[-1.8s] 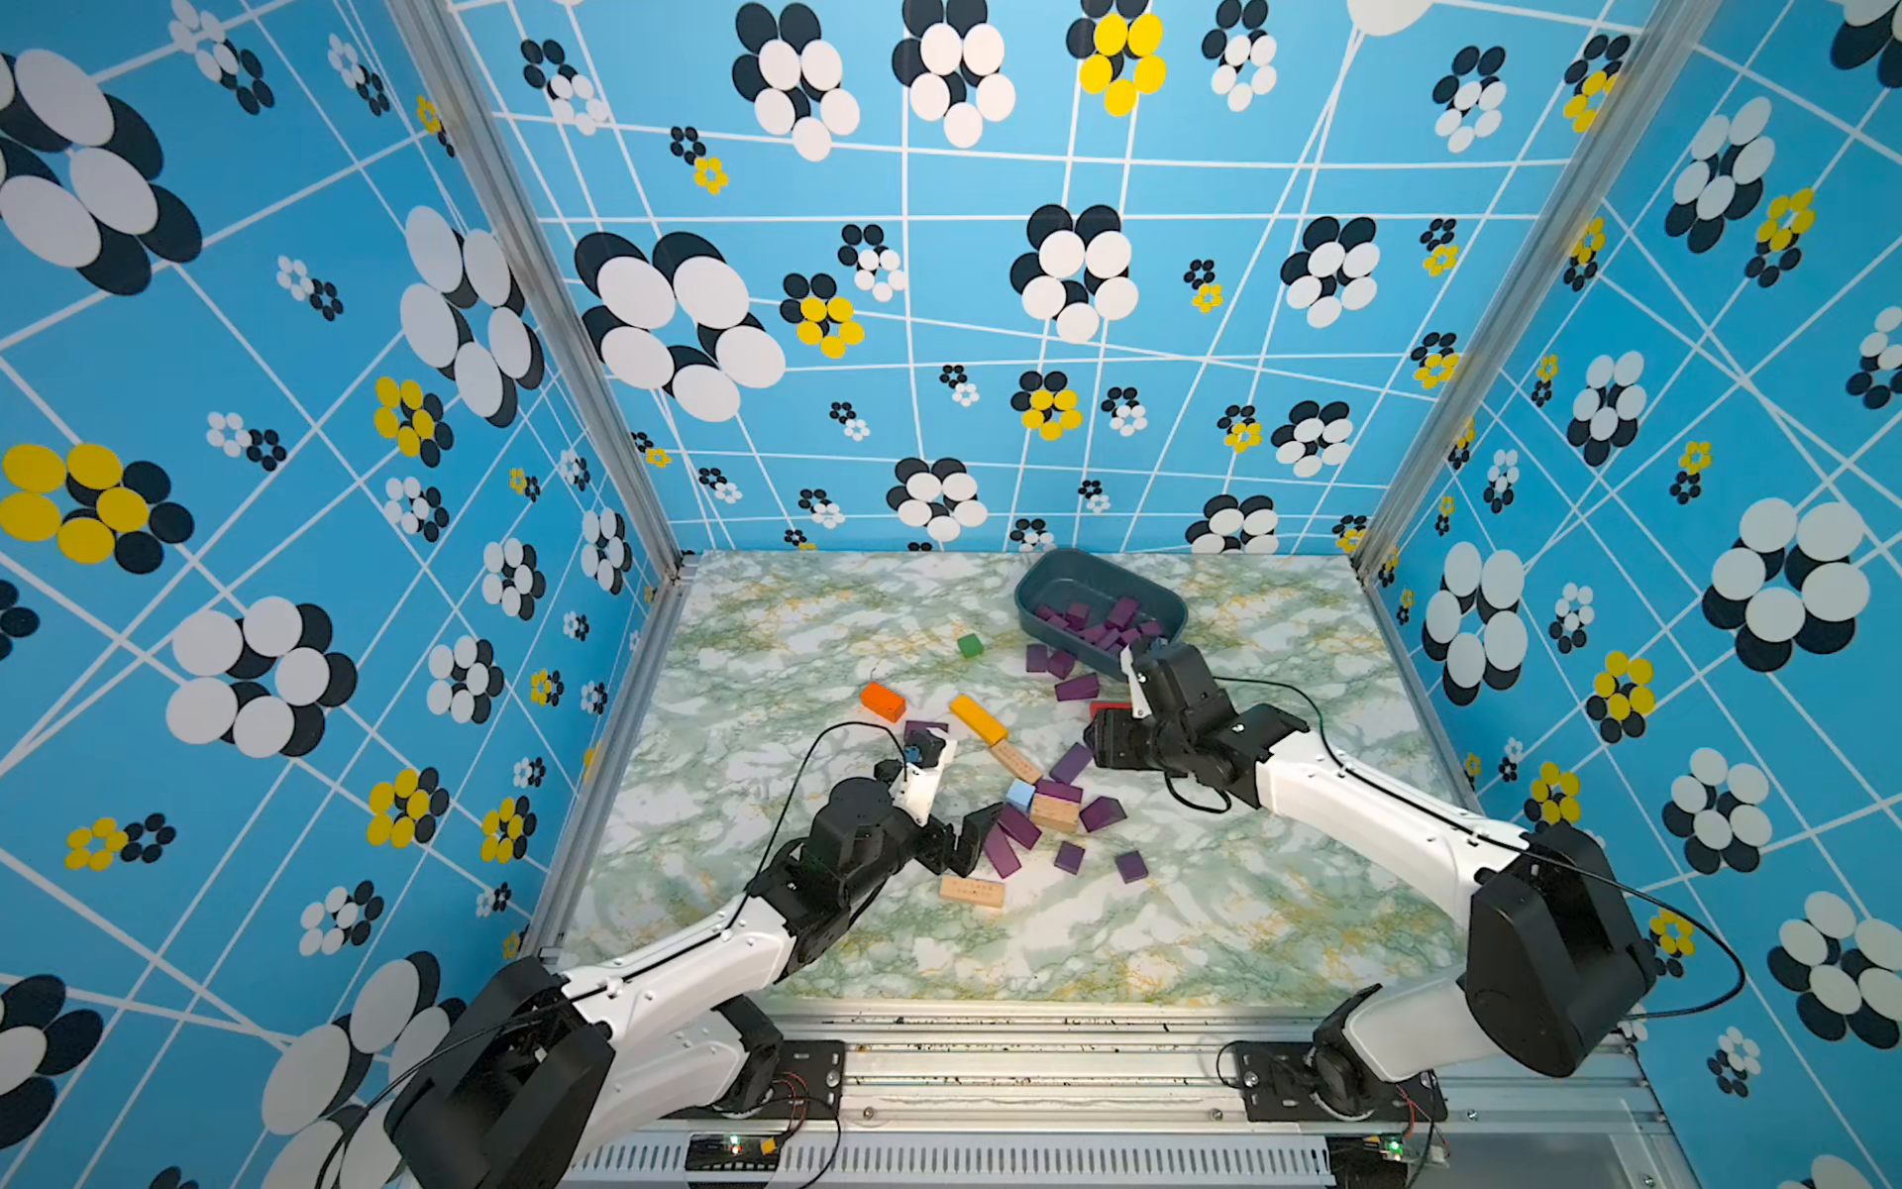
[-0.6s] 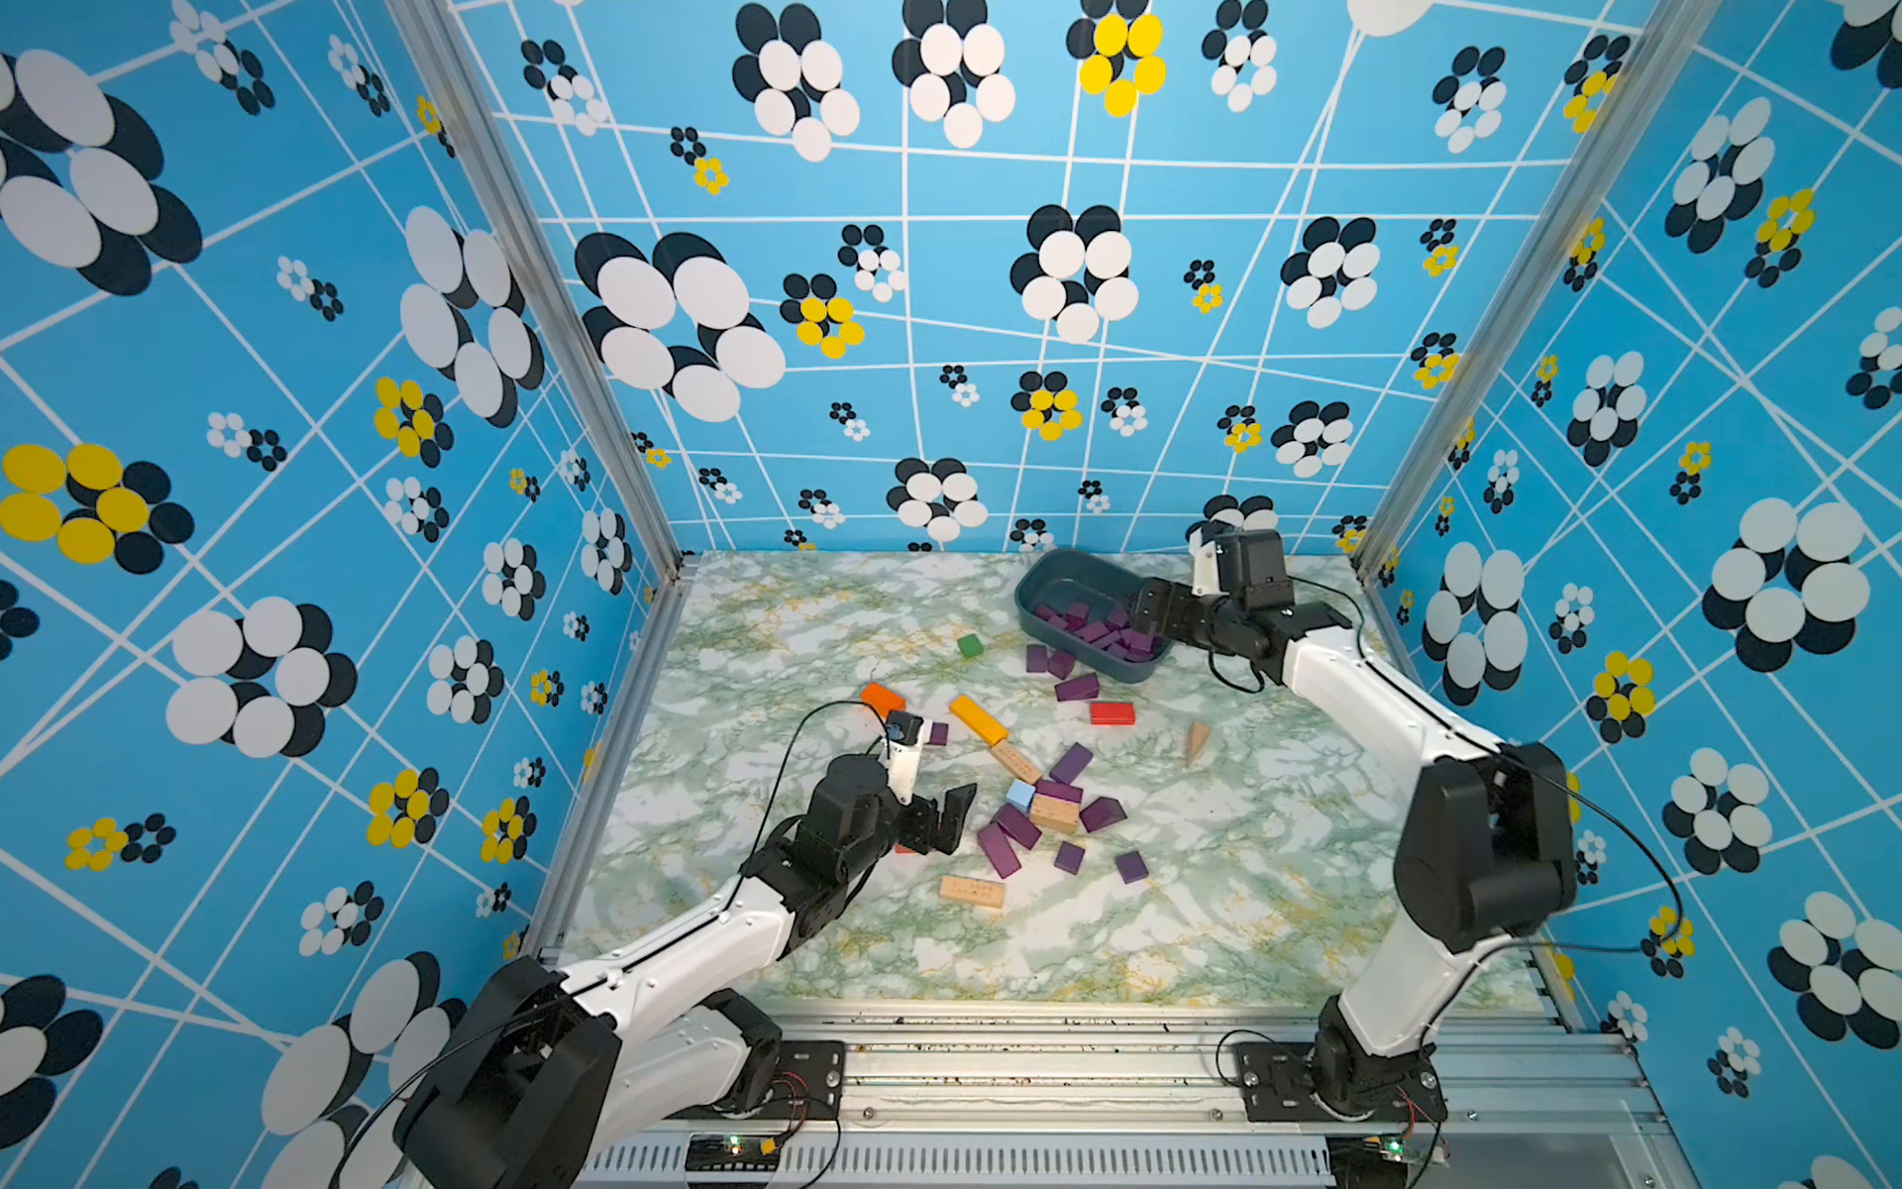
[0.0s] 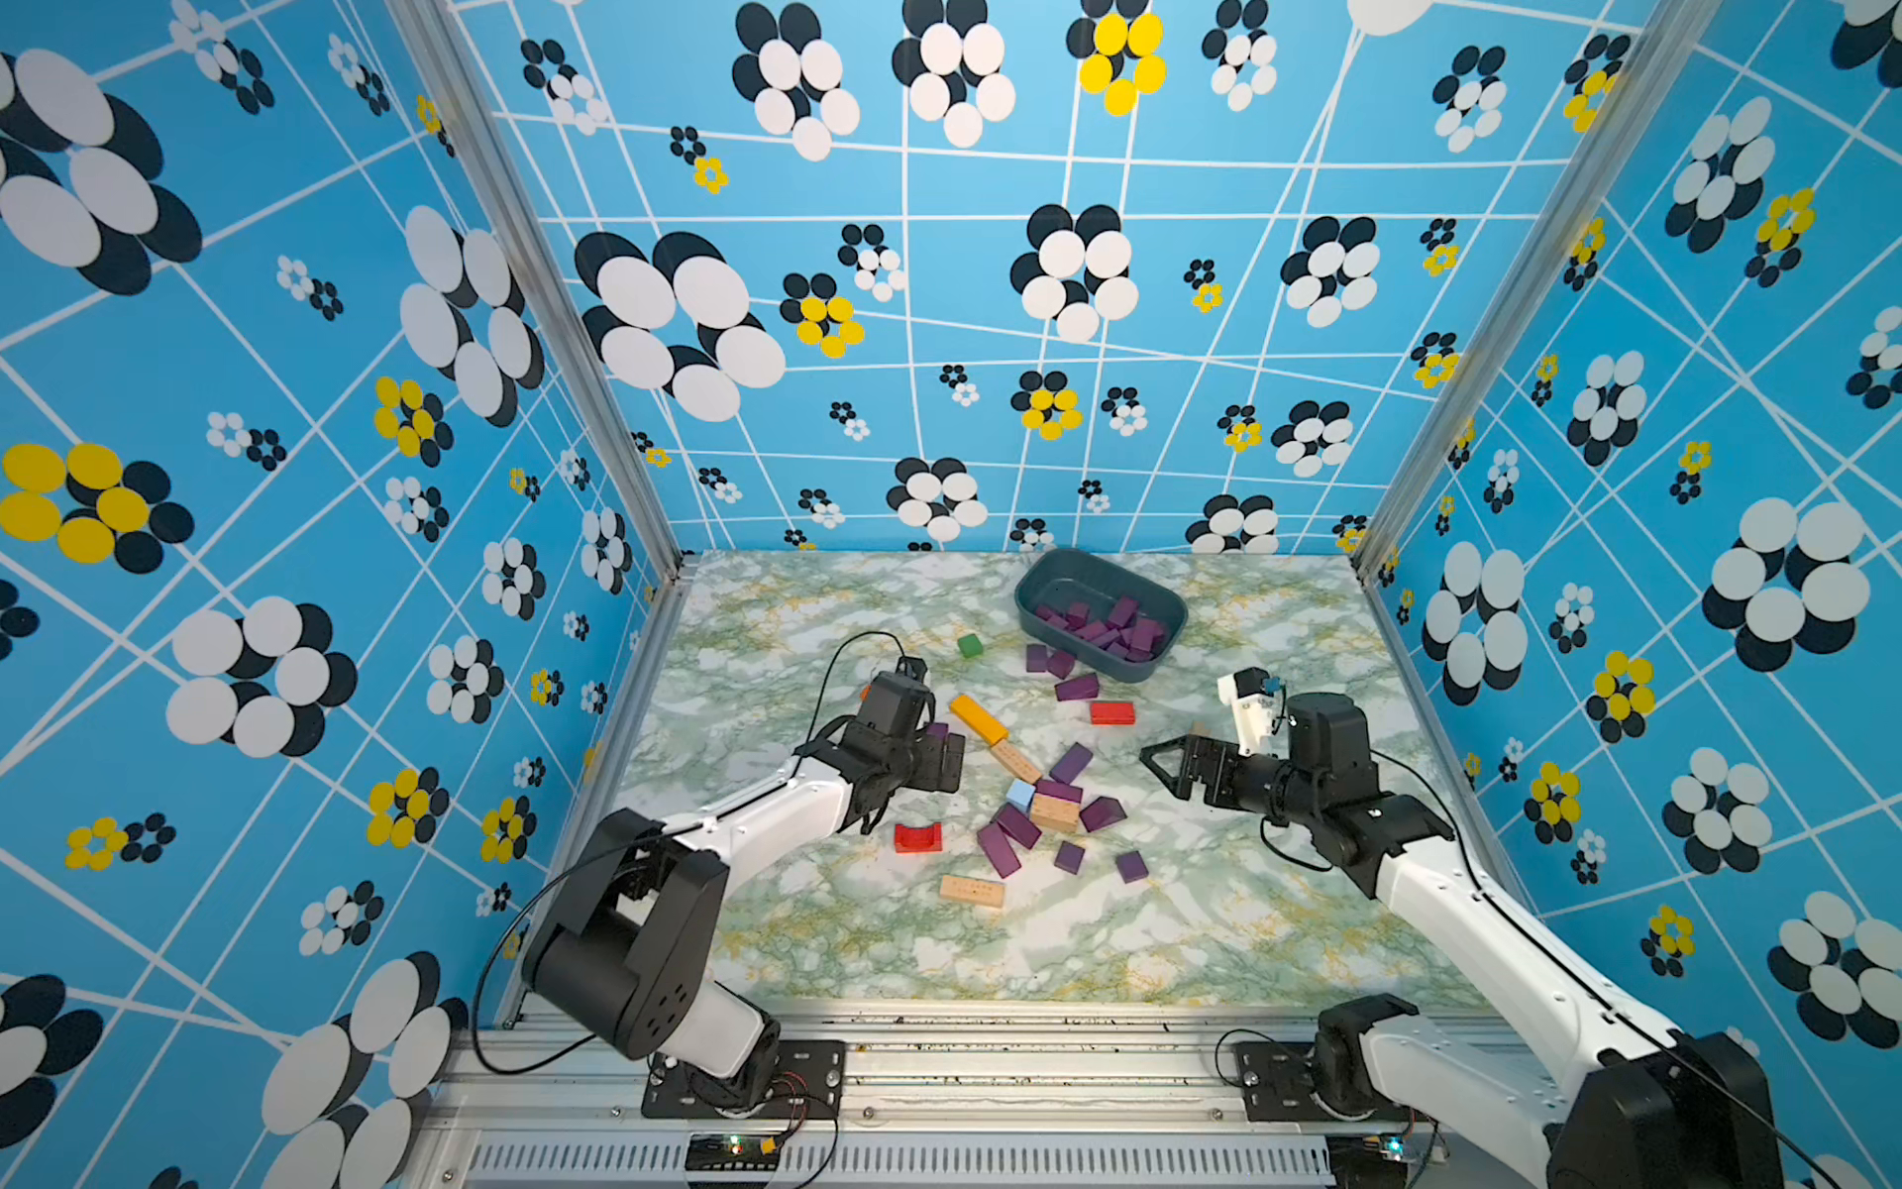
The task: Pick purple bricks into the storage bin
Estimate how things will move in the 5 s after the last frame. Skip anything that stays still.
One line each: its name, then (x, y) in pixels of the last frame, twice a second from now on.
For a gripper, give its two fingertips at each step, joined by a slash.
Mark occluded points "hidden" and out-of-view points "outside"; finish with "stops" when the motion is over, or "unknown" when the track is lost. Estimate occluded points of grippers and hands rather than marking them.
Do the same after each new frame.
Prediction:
small purple brick: (927, 731) hidden hidden hidden hidden hidden hidden hidden hidden hidden (1123, 630)
robot's left gripper: (888, 741)/(956, 753) (895, 725)/(953, 739) (897, 724)/(948, 739) (909, 715)/(939, 724) (925, 711)/(959, 727) (892, 697)/(934, 710) (875, 708)/(916, 715) (890, 697)/(910, 700) (924, 694)/(944, 700) (1086, 582)/(1106, 592) (1105, 585)/(1125, 595)
robot's right gripper: (1143, 754)/(1192, 764) (1140, 773)/(1178, 776) (1138, 793)/(1177, 799) (1136, 792)/(1176, 801) (1137, 793)/(1177, 801) (1136, 795)/(1176, 805) (1135, 795)/(1175, 803) (1135, 795)/(1175, 804) (1143, 795)/(1184, 803) (1151, 802)/(1196, 808) (1159, 800)/(1208, 805)

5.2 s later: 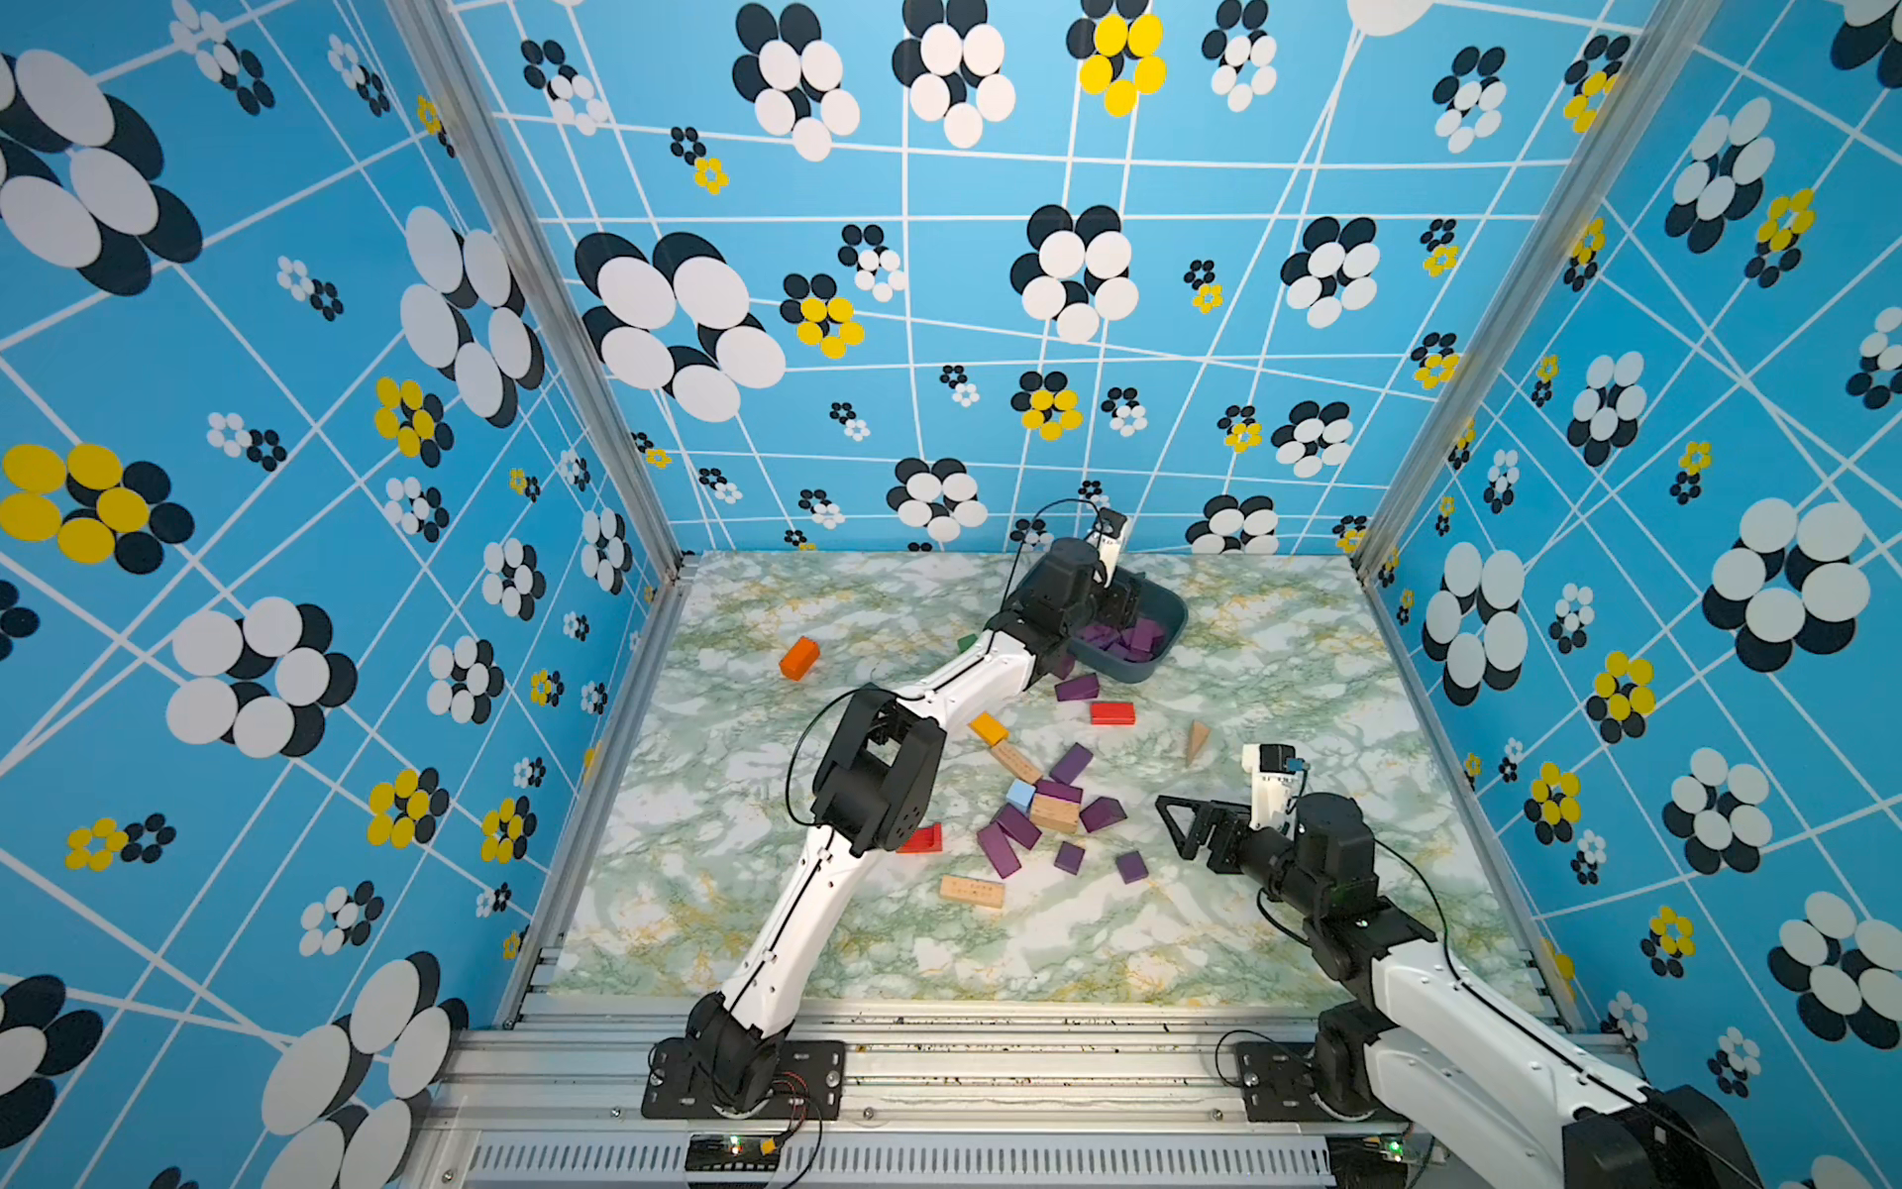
purple brick: (1070, 761) (1070, 761) (1070, 761) (1070, 761) (1070, 761) (1070, 761) (1070, 761) (1070, 761) (1076, 714) (1091, 683) (1110, 662)
robot's left gripper: (1097, 553)/(1143, 574) (1075, 580)/(1134, 611) (1002, 615)/(1074, 653) (928, 729)/(997, 779) (894, 751)/(967, 791) (884, 753)/(960, 787) (884, 756)/(960, 788) stops
robot's right gripper: (1159, 801)/(1208, 806) (1158, 805)/(1208, 813) (1124, 791)/(1176, 789) (1089, 769)/(1128, 768) (1072, 771)/(1103, 772) (1061, 755)/(1090, 758) (1057, 751)/(1086, 755) (1062, 749)/(1082, 751) (1059, 709)/(1080, 713) (1101, 597)/(1120, 605) (1128, 555)/(1146, 565)

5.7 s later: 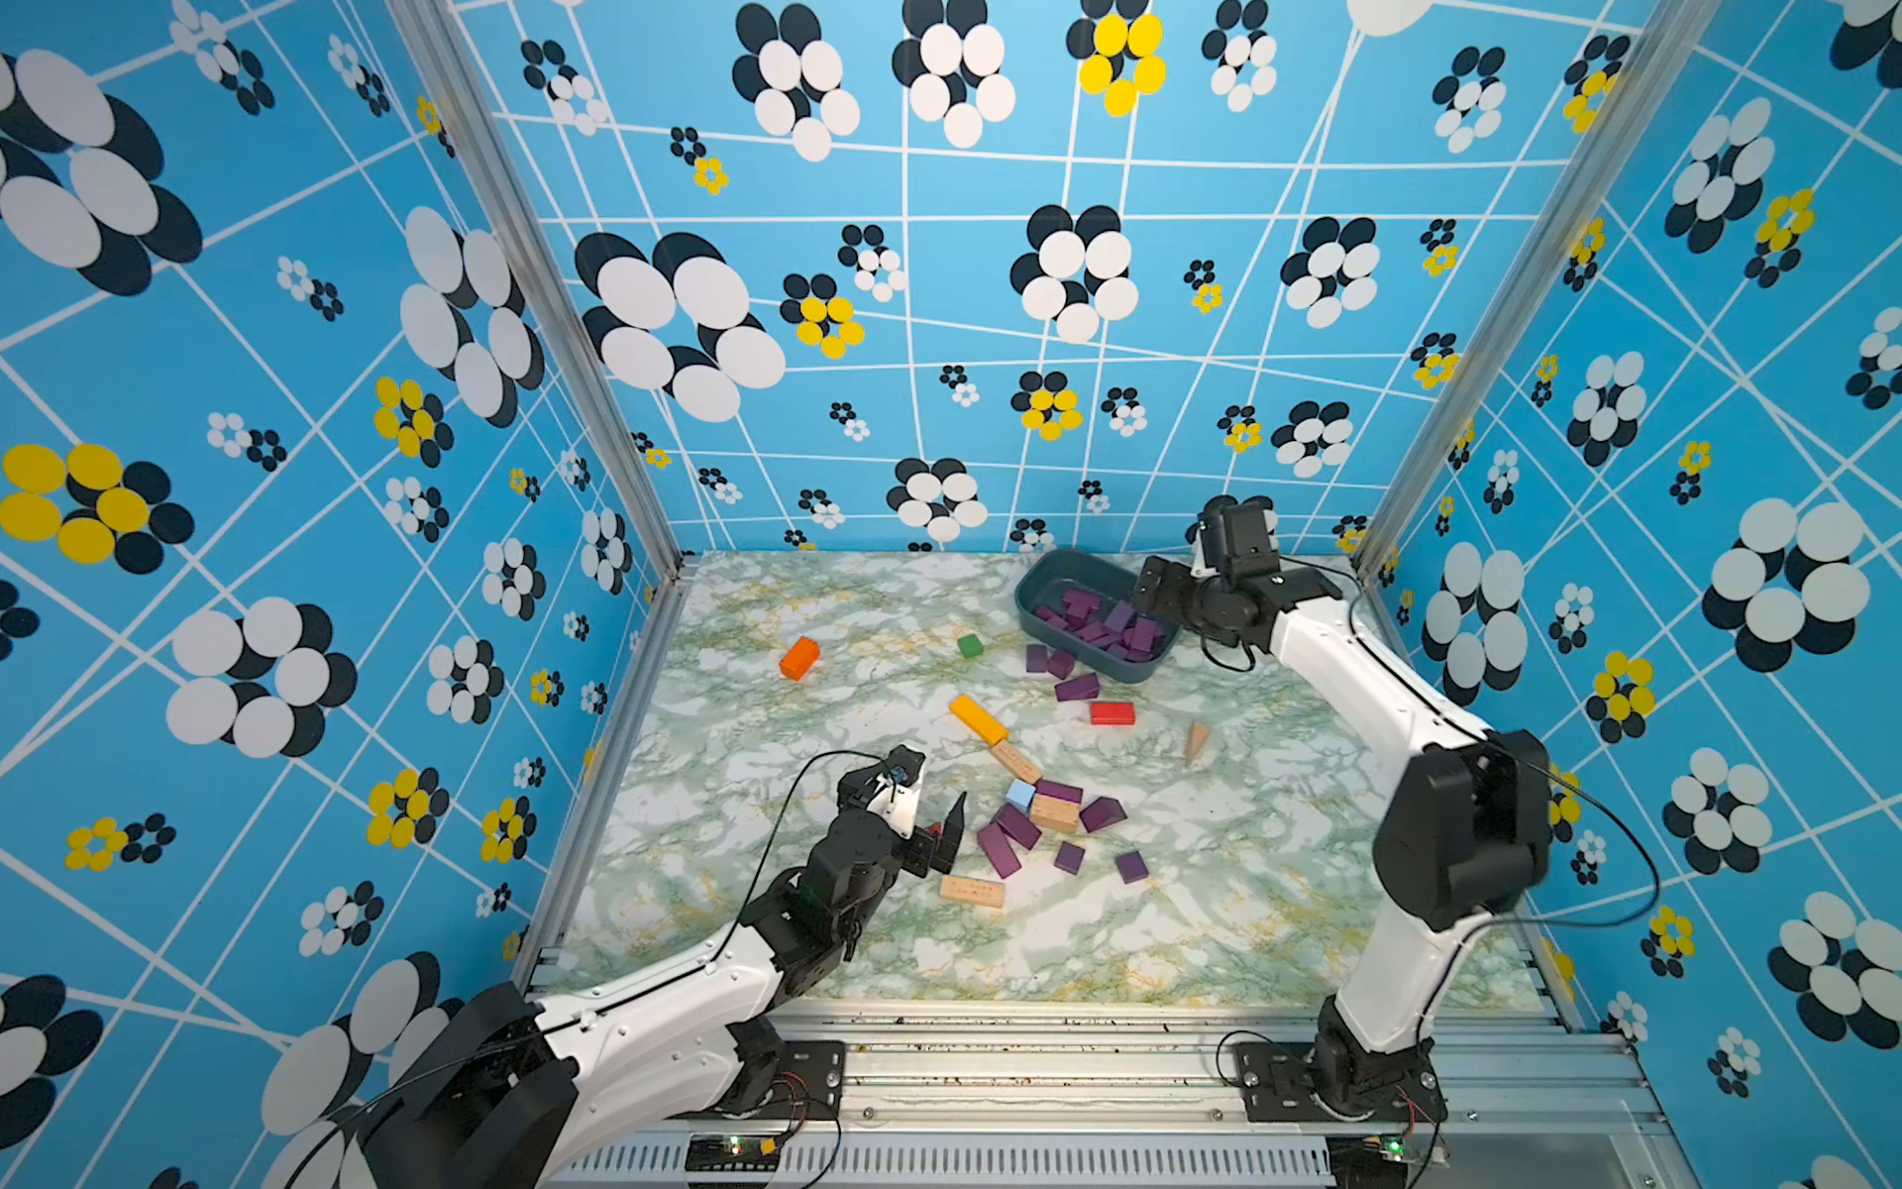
robot's left gripper: (890, 762)/(963, 795) (899, 756)/(972, 787) (943, 821)/(1019, 838) (949, 849)/(1007, 847) (956, 857)/(1007, 846) (968, 854)/(1011, 844) (963, 852)/(1003, 842) (970, 834)/(1008, 823) (980, 827)/(1016, 819) (997, 818)/(1022, 814) (1012, 796)/(1037, 795)
robot's right gripper: (1133, 590)/(1196, 615) (1182, 676)/(1253, 684) (1157, 748)/(1218, 758) (1134, 757)/(1184, 760) (1135, 777)/(1184, 779) (1135, 778)/(1185, 781) (1134, 783)/(1184, 788) stops

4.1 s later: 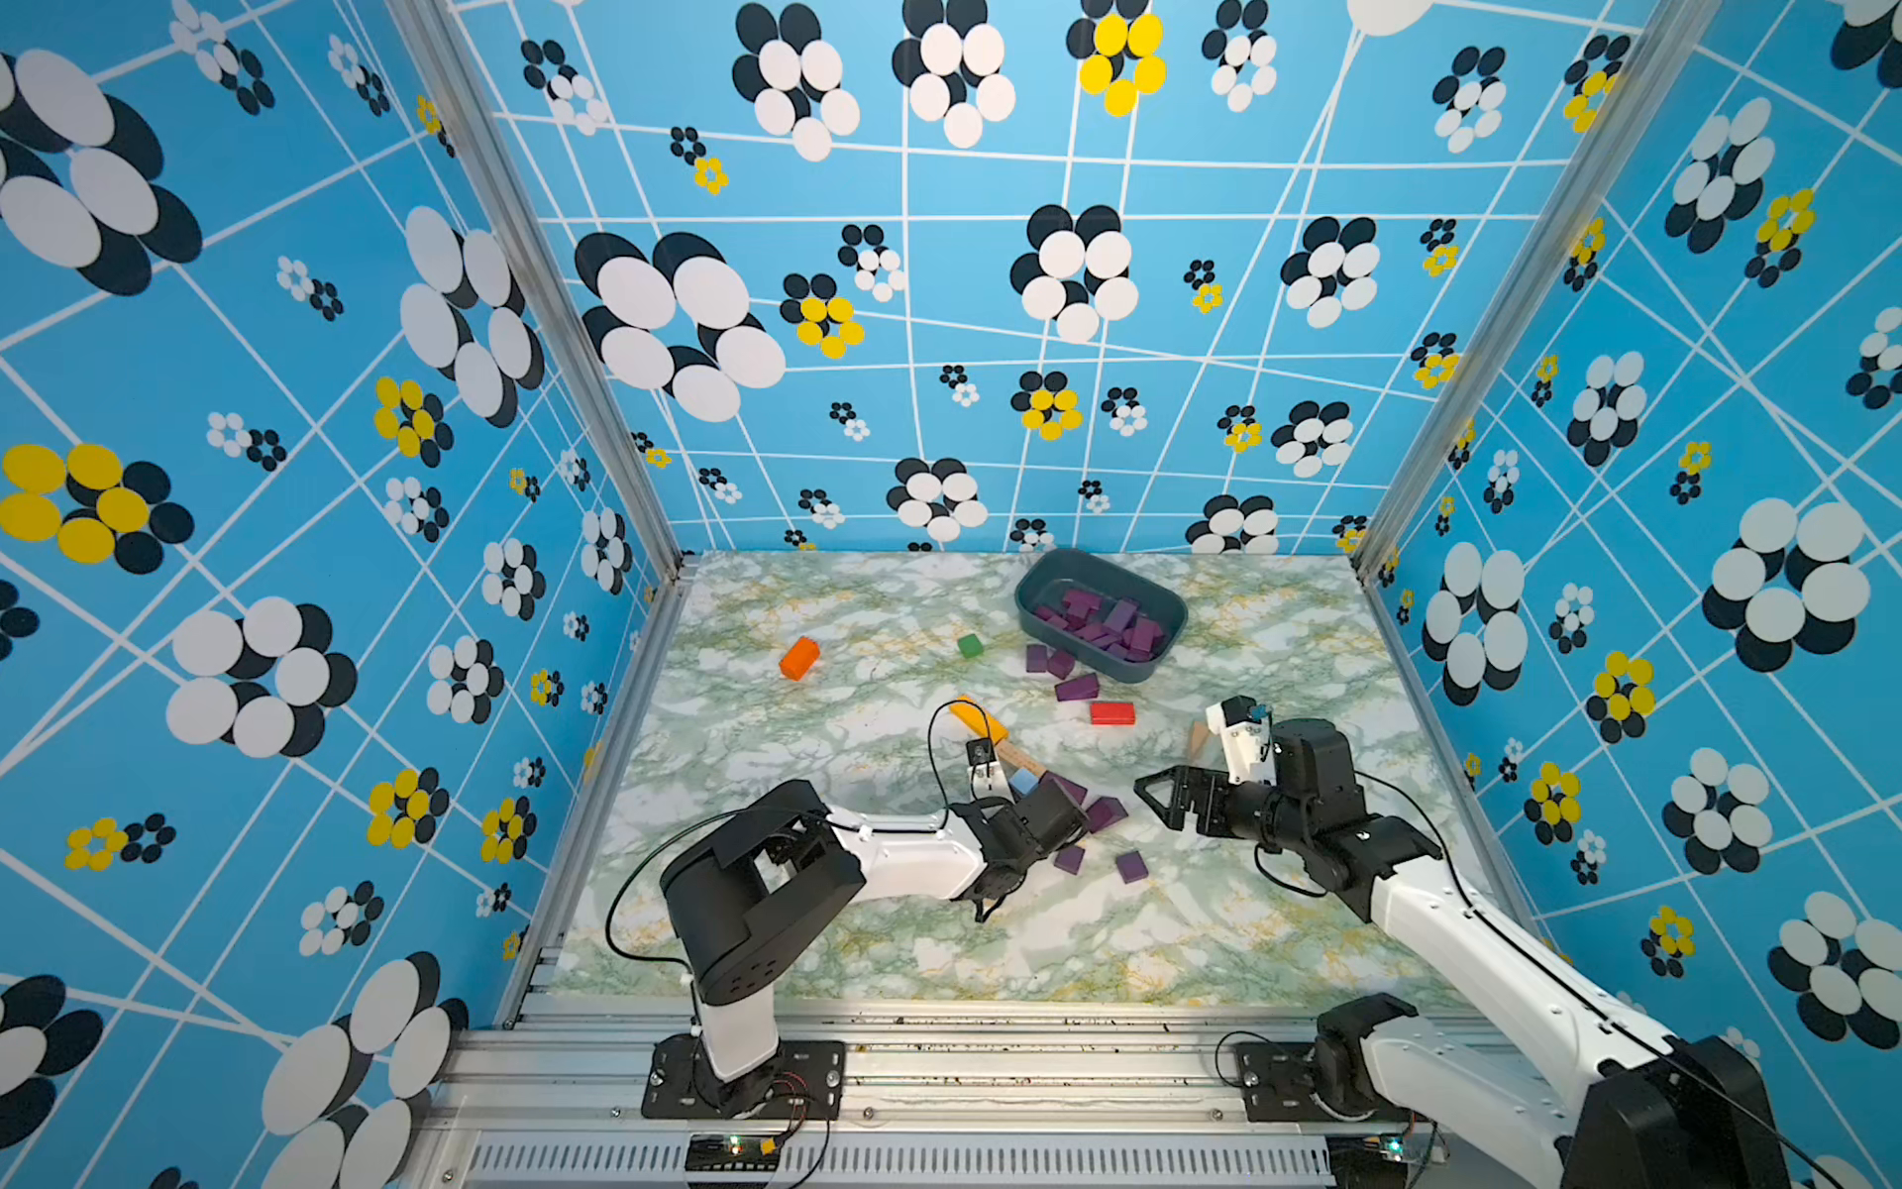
robot's left gripper: (984, 824)/(1017, 817) (998, 817)/(1023, 813) (1015, 779)/(1041, 779) (1047, 678)/(1072, 679) (1046, 606)/(1068, 606) (1083, 573)/(1103, 576) (1067, 570)/(1115, 580) (1024, 555)/(1090, 571) (962, 708)/(1031, 754) (966, 784)/(1019, 846) (977, 800)/(1027, 862)
robot's right gripper: (1137, 786)/(1189, 793) (1140, 786)/(1193, 793) (1141, 787)/(1194, 794) (1135, 788)/(1186, 795) (1132, 783)/(1183, 787) (1141, 793)/(1194, 795) (1142, 788)/(1194, 787) (1152, 780)/(1211, 788) (1144, 835)/(1188, 837) (1140, 871)/(1183, 870) (1127, 870)/(1166, 868)

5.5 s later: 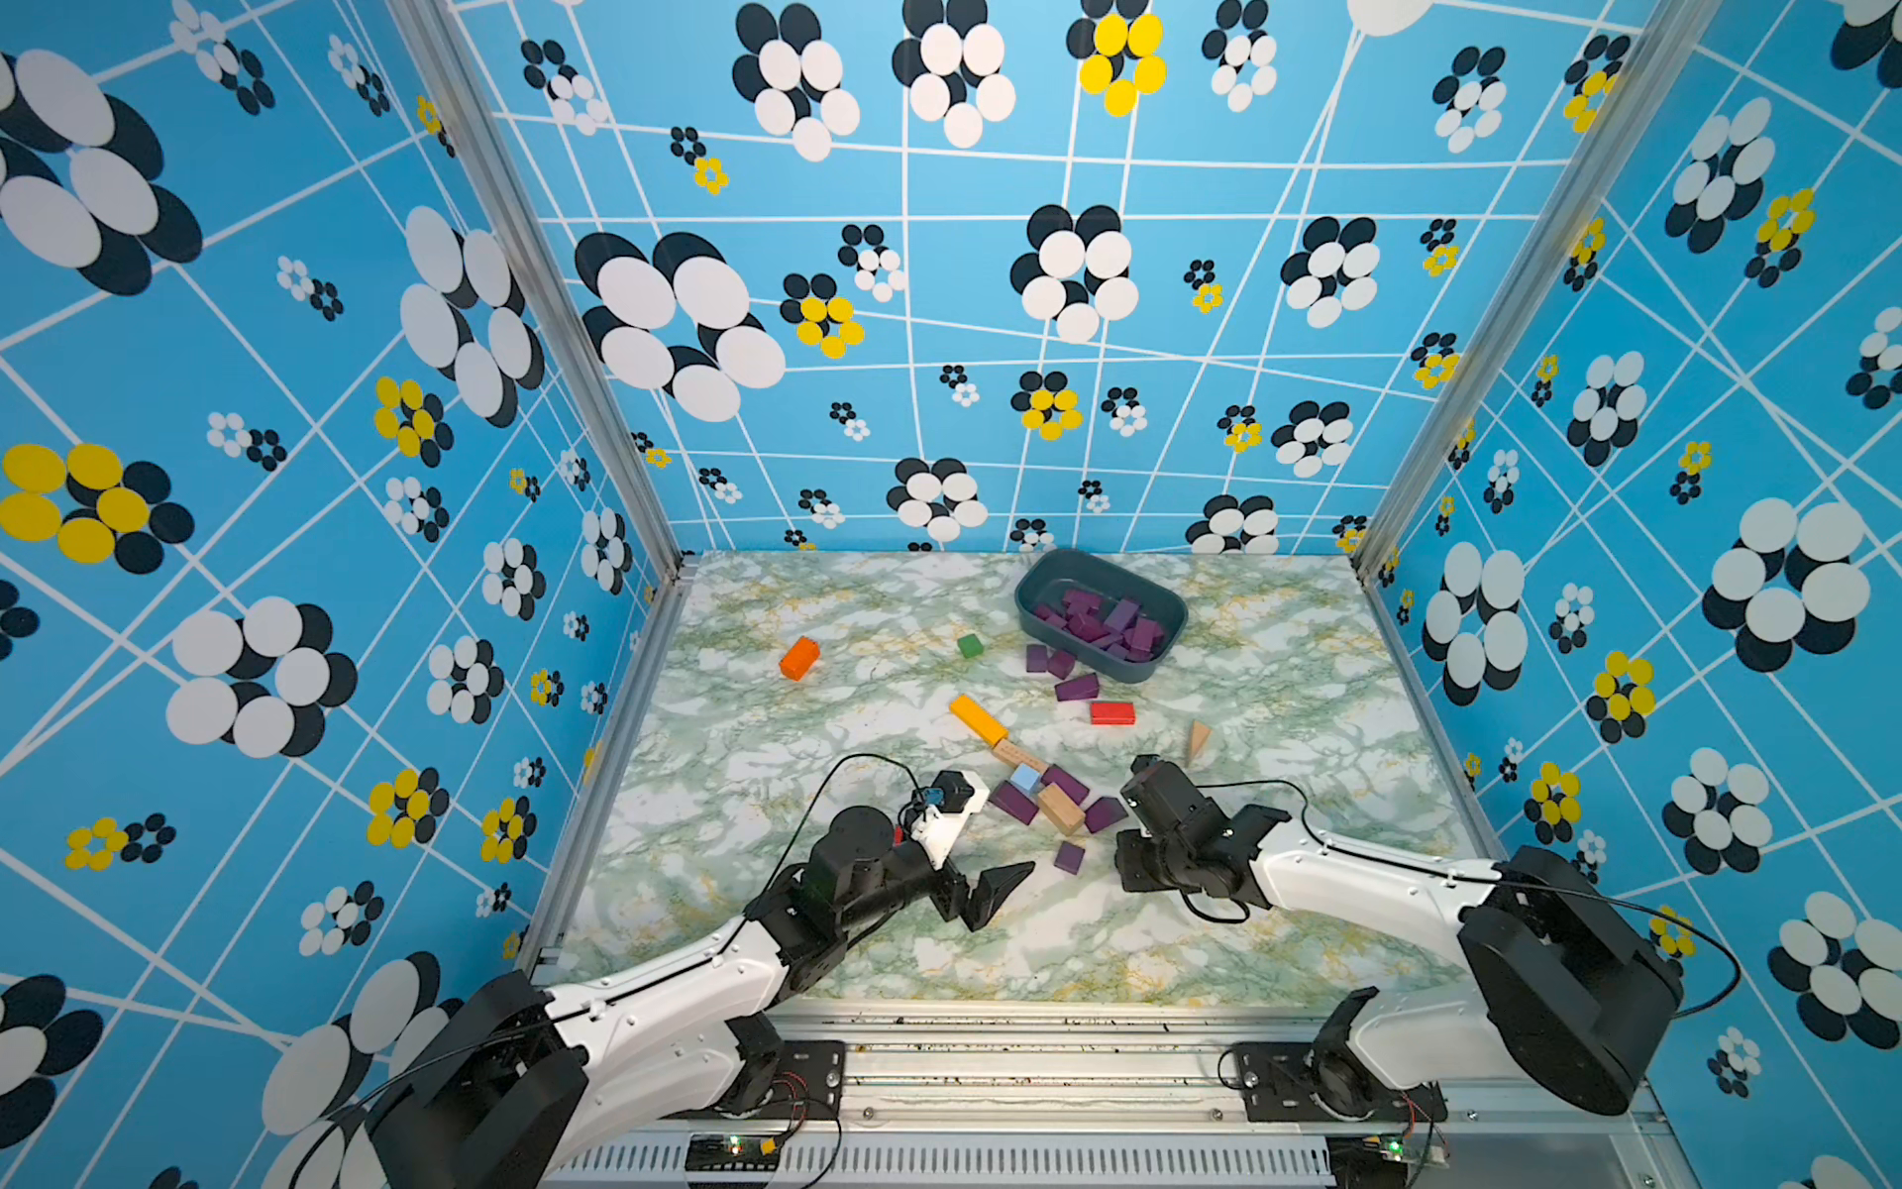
purple cube: (1129, 865) (1111, 842) (1112, 731) (1116, 629) (1117, 616) stops
robot's left gripper: (985, 803)/(1032, 866) (987, 806)/(1034, 869) (984, 803)/(1032, 865) (974, 793)/(1025, 855) (962, 788)/(1017, 846) (956, 788)/(1013, 843) (959, 799)/(1014, 854) (961, 802)/(1016, 856) (957, 797)/(1014, 849) stops
robot's right gripper: (1118, 862)/(1141, 860) (1108, 847)/(1129, 847) (1091, 729)/(1112, 731) (1107, 604)/(1126, 609) (1104, 590)/(1147, 599) (1118, 730)/(1164, 736) (1111, 803)/(1149, 810) (1105, 815)/(1140, 825) (1090, 812)/(1120, 827) (1089, 793)/(1117, 806) (1083, 794)/(1108, 800)

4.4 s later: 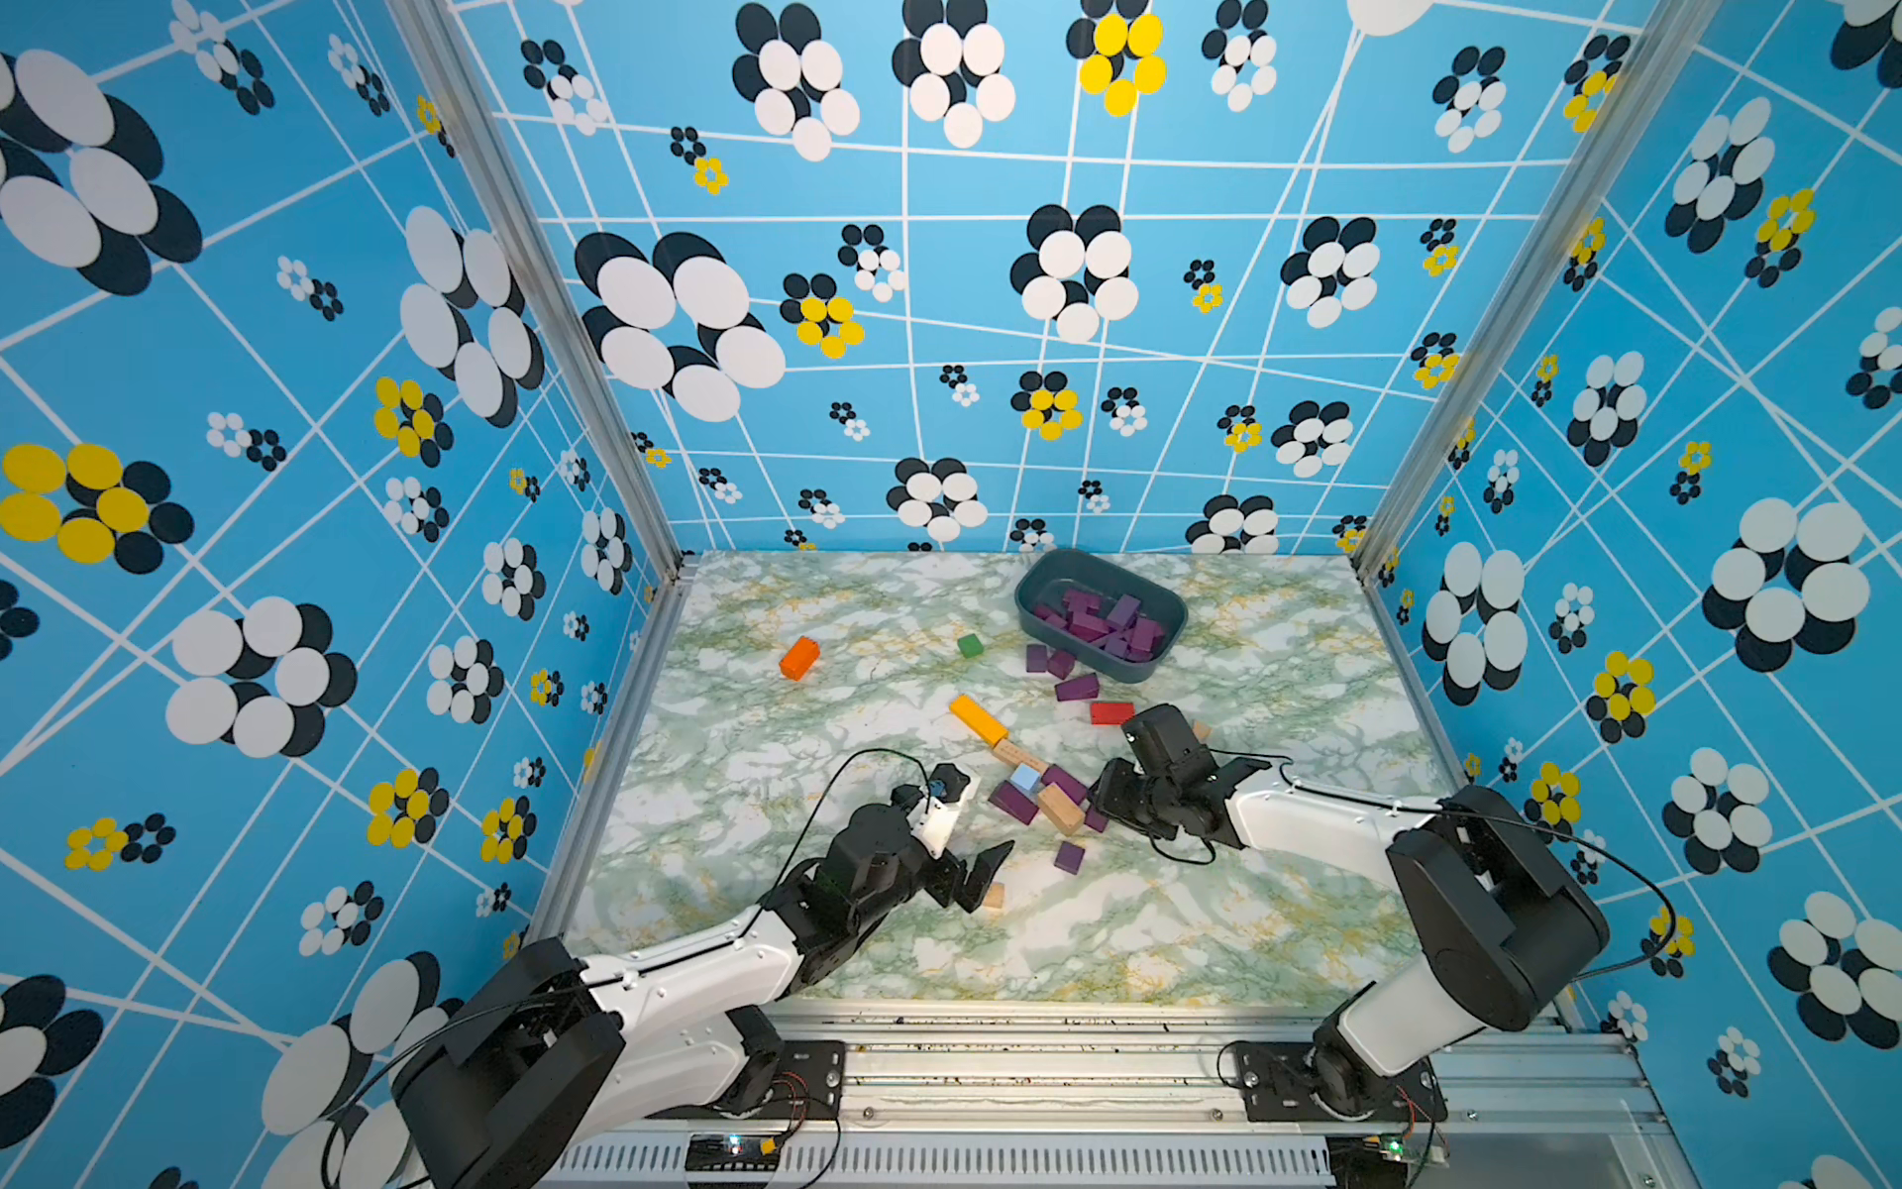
purple wedge brick: (1097, 811) (1091, 809) (1088, 804) (1088, 734) (1108, 600) stops
robot's left gripper: (953, 794)/(1011, 845) (947, 793)/(1006, 842) (941, 794)/(1002, 840) (938, 793)/(1000, 837) (925, 782)/(989, 822) (913, 778)/(979, 814) (915, 790)/(979, 822) (944, 783)/(1010, 813) (970, 808)/(1034, 807) (980, 812)/(1032, 800) (980, 799)/(1026, 787)
robot's right gripper: (1089, 794)/(1117, 807) (1083, 794)/(1108, 800) (1083, 790)/(1104, 794) (1085, 721)/(1107, 726) (1107, 588)/(1125, 597) (1116, 584)/(1152, 598) (1139, 674)/(1182, 687) (1136, 736)/(1176, 747) (1142, 771)/(1181, 781) (1151, 764)/(1190, 771) (1157, 786)/(1198, 792)

